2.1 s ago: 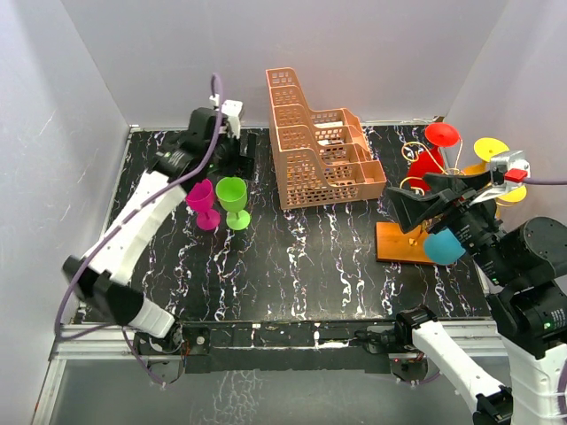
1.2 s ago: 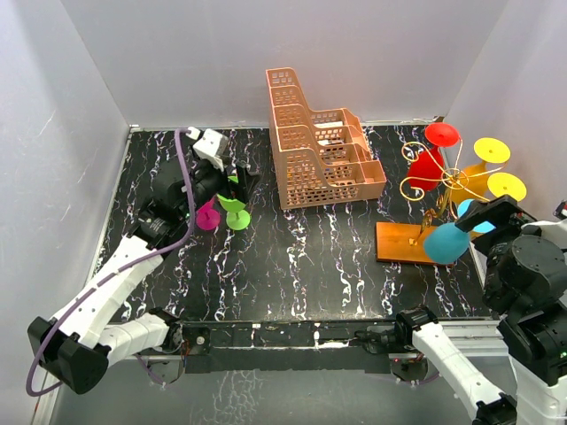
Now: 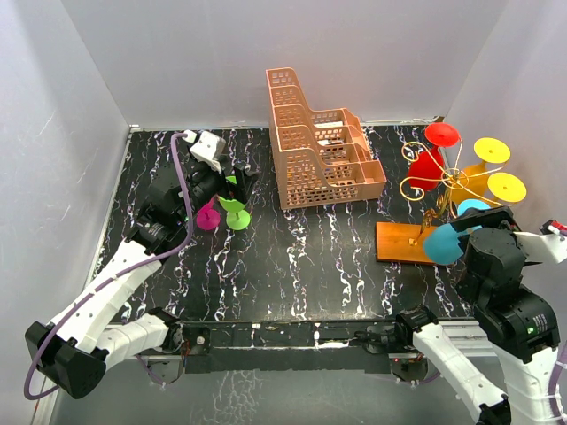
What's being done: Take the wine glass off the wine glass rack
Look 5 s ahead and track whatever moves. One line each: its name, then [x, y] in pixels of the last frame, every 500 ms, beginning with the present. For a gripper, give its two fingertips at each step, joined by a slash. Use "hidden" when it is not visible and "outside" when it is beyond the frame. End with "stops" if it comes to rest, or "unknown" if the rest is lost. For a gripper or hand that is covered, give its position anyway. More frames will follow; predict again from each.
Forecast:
blue wine glass: [454, 236] [455, 237] [466, 239] [468, 240] [474, 243] [481, 246] [477, 243] [473, 240] [469, 236] [468, 235] [473, 232]
robot's right gripper: [472, 209]/[490, 235] [473, 210]/[485, 230] [476, 212]/[482, 221] [478, 214]/[483, 221] [482, 217]/[486, 223] [488, 219]/[492, 224] [488, 217]/[491, 220] [484, 212]/[485, 215] [476, 210]/[477, 213] [474, 209]/[474, 212] [480, 203]/[480, 206]

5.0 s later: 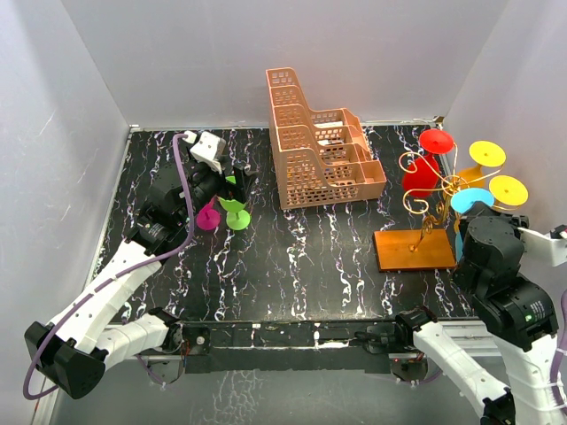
blue wine glass: [473, 232] [491, 236] [499, 243] [489, 252] [469, 232] [455, 225] [397, 219] [371, 201] [346, 181] [320, 168] [314, 162]
yellow wine glass: [472, 176] [473, 177] [473, 177] [473, 177] [467, 172] [465, 167] [472, 181] stops
yellow wine glass: [486, 212] [488, 212] [488, 212] [488, 212] [490, 196] [488, 192] [494, 210] stops
robot's left gripper: [228, 158]/[257, 172] [228, 158]/[257, 172] [231, 159]/[259, 173] [243, 161]/[271, 175] [257, 168]/[281, 175] [252, 165]/[278, 171] [255, 172]/[280, 175] [260, 180]/[281, 183] [286, 178]/[291, 181] [296, 171]/[282, 172] [286, 165]/[284, 165]
robot's right gripper: [481, 203]/[481, 205] [504, 210]/[504, 212] [516, 224]/[516, 227] [498, 246]/[498, 247] [471, 219]/[472, 220] [464, 217]/[465, 217] [405, 221]/[406, 220] [376, 202]/[377, 201] [363, 172]/[363, 172] [340, 157]/[339, 157] [348, 145]/[347, 147]

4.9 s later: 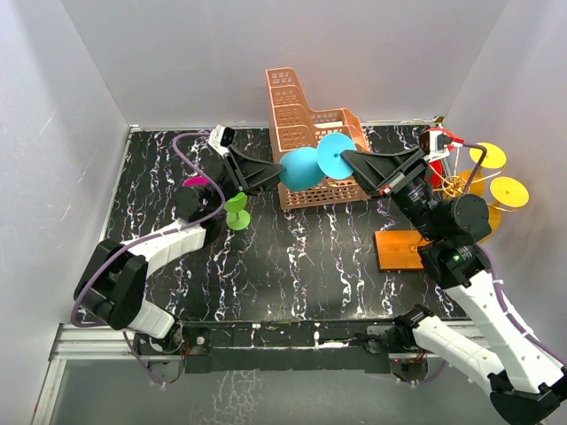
blue wine glass: [315, 164] [311, 159] [296, 172] [266, 193] [228, 220] [201, 248] [195, 250] [198, 247] stops
robot's left gripper: [291, 168]/[285, 166] [283, 162]/[282, 161] [272, 171]/[272, 171] [252, 187]/[253, 187] [221, 217]/[222, 216] [199, 242]/[201, 242] [203, 236]/[204, 236] [209, 238]/[210, 238] [211, 238]/[218, 237] [199, 235]/[226, 234] [200, 206]/[233, 206]
robot's right gripper: [343, 149]/[342, 150] [349, 139]/[347, 145] [322, 152]/[331, 163] [321, 158]/[335, 166] [323, 150]/[341, 156] [325, 151]/[344, 155] [327, 152]/[349, 153] [324, 152]/[349, 151] [321, 153]/[348, 152] [323, 155]/[351, 154] [331, 152]/[363, 152]

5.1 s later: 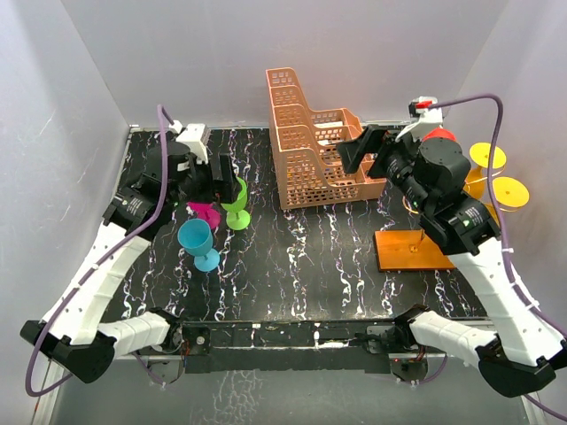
red wine glass: [427, 165] [427, 165] [427, 165] [427, 165] [427, 165] [427, 165] [420, 159] [415, 154] [416, 154] [424, 157] [414, 162]
robot's left gripper: [207, 184]/[240, 185] [224, 158]/[255, 164] [223, 173]/[255, 184] [222, 174]/[254, 185] [225, 176]/[258, 187] [227, 177]/[259, 188] [227, 178]/[260, 189] [229, 179]/[261, 190] [232, 180]/[264, 192] stops
robot's right gripper: [339, 143]/[374, 143] [382, 118]/[427, 124] [406, 125]/[442, 123] [411, 133]/[435, 130] [414, 135]/[435, 133] [420, 137]/[438, 135] [429, 135]/[437, 134] [439, 129]/[443, 128] [442, 128]/[445, 127] [448, 133]/[451, 132] [444, 138]/[446, 138]

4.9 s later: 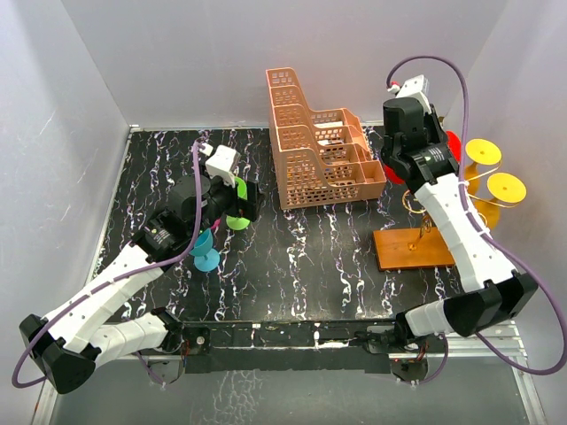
red wine glass: [415, 161] [408, 165] [392, 154] [379, 141] [336, 132] [303, 173] [299, 184] [290, 199] [264, 229] [246, 244] [240, 245]
robot's left gripper: [233, 181]/[265, 193] [236, 183]/[268, 195] [237, 183]/[268, 195] [237, 185]/[268, 197] [237, 186]/[267, 193] [241, 184]/[262, 183] [269, 191]/[279, 189] [269, 201]/[270, 201] [240, 234]/[241, 233] [226, 245]/[227, 245] [220, 243]/[227, 243]
robot's right gripper: [444, 137]/[447, 137] [434, 142]/[437, 141] [428, 133]/[431, 133] [418, 123]/[421, 122] [382, 117]/[384, 117] [344, 154]/[346, 154] [340, 159]/[342, 159] [344, 158]/[358, 154] [346, 157]/[374, 147] [346, 155]/[374, 144] [351, 156]/[380, 144]

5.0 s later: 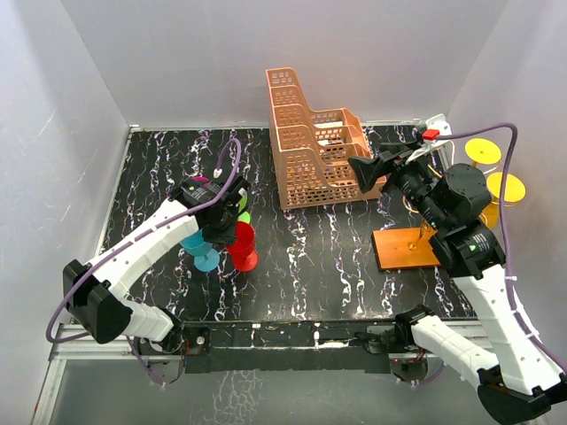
yellow wine glass: [469, 174] [469, 174] [469, 174] [469, 174] [469, 174] [469, 174] [469, 174] [469, 174] [466, 172] [458, 168] [460, 167]
robot's left gripper: [220, 243]/[227, 243] [210, 199]/[240, 202] [215, 155]/[250, 161] [225, 171]/[258, 180] [229, 172]/[261, 182] [234, 176]/[266, 187] [236, 177]/[268, 189] [238, 178]/[270, 191] [238, 178]/[270, 191] [241, 180]/[272, 193] [245, 182]/[276, 196]
robot's right gripper: [351, 156]/[380, 144] [352, 160]/[382, 150] [377, 134]/[413, 132] [418, 124]/[453, 124] [453, 144]/[490, 139] [458, 152]/[486, 144] [461, 155]/[483, 148] [466, 151]/[483, 146] [474, 149]/[480, 147] [482, 144]/[485, 143] [487, 144]/[490, 143]

